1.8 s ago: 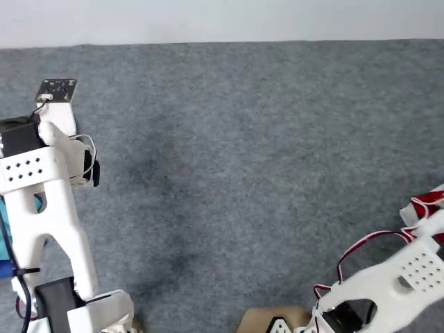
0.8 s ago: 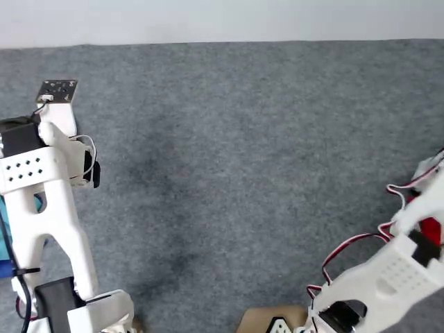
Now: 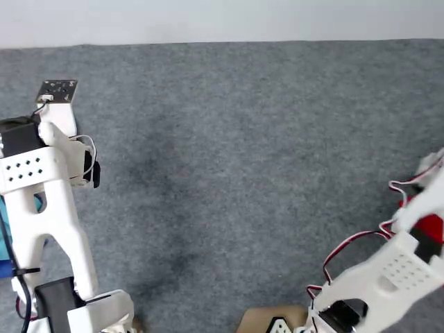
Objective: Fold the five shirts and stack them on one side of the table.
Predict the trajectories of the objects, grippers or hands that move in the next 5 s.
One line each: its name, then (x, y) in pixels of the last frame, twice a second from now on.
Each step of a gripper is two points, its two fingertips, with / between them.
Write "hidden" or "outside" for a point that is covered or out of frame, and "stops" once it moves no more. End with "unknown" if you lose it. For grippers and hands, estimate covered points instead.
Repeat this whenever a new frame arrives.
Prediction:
blue shirt: (8, 264) (8, 264) (8, 264) (8, 264) (8, 264) (8, 264) (8, 264) (8, 264) (8, 264) (8, 264) (10, 249)
left gripper: (96, 183)/(89, 183) (96, 183)/(89, 183) (96, 183)/(89, 183) (96, 183)/(89, 183) (96, 183)/(89, 183) (96, 183)/(89, 183) (76, 186)/(68, 186) (60, 201)/(47, 205) (55, 224)/(36, 233) (51, 248)/(24, 260) (42, 222)/(25, 229)
right gripper: (427, 203)/(435, 207) outside outside outside outside (408, 182)/(418, 186) (380, 189)/(390, 193) (360, 200)/(369, 203) (356, 210)/(365, 213) (352, 221)/(361, 223) (352, 221)/(361, 223)

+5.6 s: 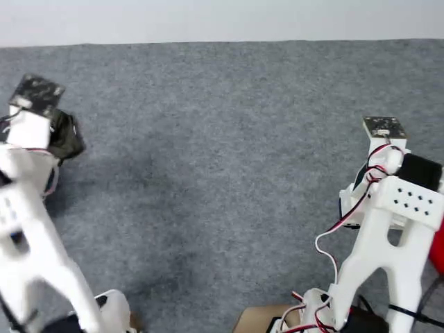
blue shirt: (12, 232) (71, 210) (129, 187) (169, 179) (184, 194) (198, 209) (205, 218) (199, 217) stops
left gripper: (31, 191)/(26, 191) (67, 146)/(62, 145) (103, 102)/(97, 100) (143, 90)/(134, 86) (187, 126)/(175, 120) (231, 163)/(215, 154) (219, 183)/(201, 175) (124, 177)/(106, 174) (65, 181)/(45, 182) (75, 191)/(51, 194) (76, 191)/(52, 194)
right gripper: (352, 221)/(361, 223) (344, 219)/(352, 221) (335, 217)/(344, 218) (330, 216)/(338, 217) (330, 216)/(338, 217) (329, 216)/(337, 217) (321, 222)/(329, 222) (300, 236)/(310, 234) (281, 246)/(293, 242) (254, 256)/(271, 247) (251, 262)/(268, 252)

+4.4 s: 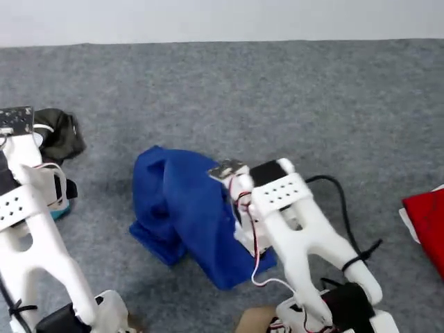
blue shirt: (196, 216) (196, 216) (195, 217) (194, 216) (192, 205) (200, 178) (246, 165) (251, 172) (255, 177) stops
left gripper: (75, 191)/(51, 194) (76, 191)/(52, 194) (76, 191)/(52, 194) (76, 191)/(52, 194) (76, 191)/(52, 194) (80, 192)/(57, 194) (113, 189)/(89, 186) (162, 170)/(138, 163) (202, 151)/(178, 141) (206, 133)/(183, 126) (210, 114)/(189, 111)
right gripper: (255, 254)/(272, 246) (251, 262)/(269, 251) (253, 261)/(264, 255) (256, 246)/(262, 242) (260, 192)/(266, 188) (275, 84)/(280, 78) (333, 35)/(338, 28) (331, 85)/(336, 78) (329, 125)/(334, 119) stops

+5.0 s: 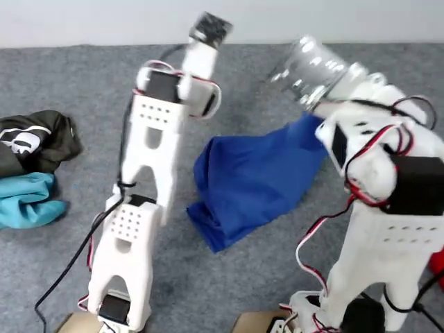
blue shirt: (257, 178) (257, 177) (258, 177) (254, 178) (243, 184) (232, 190) (225, 196) (223, 205) (221, 214) (223, 221) (215, 198)
left gripper: (210, 114)/(189, 111) (212, 131)/(197, 128) (215, 148)/(205, 146) (205, 166)/(198, 164) (177, 185)/(171, 183) (149, 205)/(143, 202) (138, 211)/(128, 206) (152, 198)/(134, 189) (174, 199)/(153, 186) (197, 219)/(185, 210) (172, 193)/(166, 189)
right gripper: (327, 126)/(333, 120) (331, 125)/(336, 118) (334, 123)/(339, 117) (335, 121)/(340, 115) (333, 119)/(338, 113) (332, 116)/(337, 110) (330, 119)/(335, 113) (326, 130)/(331, 125) (323, 152)/(329, 147) (331, 178)/(336, 172) (355, 181)/(360, 176)

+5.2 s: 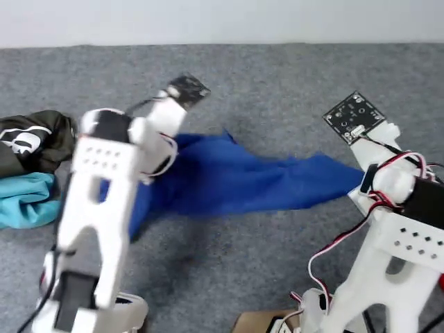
blue shirt: (208, 183) (182, 198) (179, 219) (182, 223) (185, 225) (185, 225) (185, 224) (184, 223) (182, 221) (182, 202) (188, 180)
left gripper: (154, 171)/(148, 167) (117, 196)/(110, 192) (122, 194)/(97, 178) (153, 190)/(129, 177) (159, 180)/(136, 171) (161, 180)/(143, 174) (163, 181)/(150, 177) (162, 179)/(153, 176) (158, 174)/(152, 171) (142, 148)/(136, 145) (123, 128)/(116, 124)
right gripper: (365, 182)/(370, 177) (316, 173)/(321, 169) (316, 186)/(321, 181) (325, 198)/(330, 193) (319, 213)/(325, 208) (319, 212)/(325, 208) (319, 212)/(325, 207) (319, 212)/(325, 207) (319, 212)/(325, 207) (325, 193)/(331, 188) (345, 162)/(350, 158)

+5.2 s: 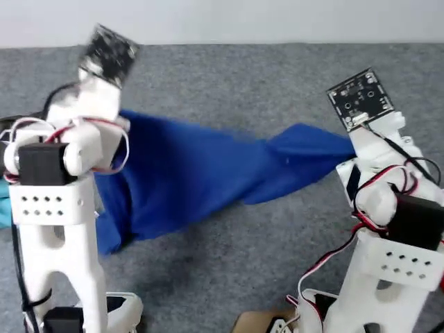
blue shirt: (193, 173) (196, 206) (197, 218) (200, 218) (202, 221) (205, 228) stops
left gripper: (117, 125)/(110, 121) (120, 188)/(105, 178) (118, 216)/(97, 201) (124, 216)/(104, 203) (140, 229)/(120, 217) (149, 251)/(130, 238) (155, 253)/(137, 237) (156, 259)/(136, 245) (155, 262)/(137, 250) (152, 262)/(138, 252) (150, 262)/(139, 253)
right gripper: (355, 151)/(361, 146) (335, 169)/(340, 164) (325, 181)/(331, 176) (331, 185)/(336, 180) (327, 192)/(333, 188) (324, 200)/(330, 195) stops

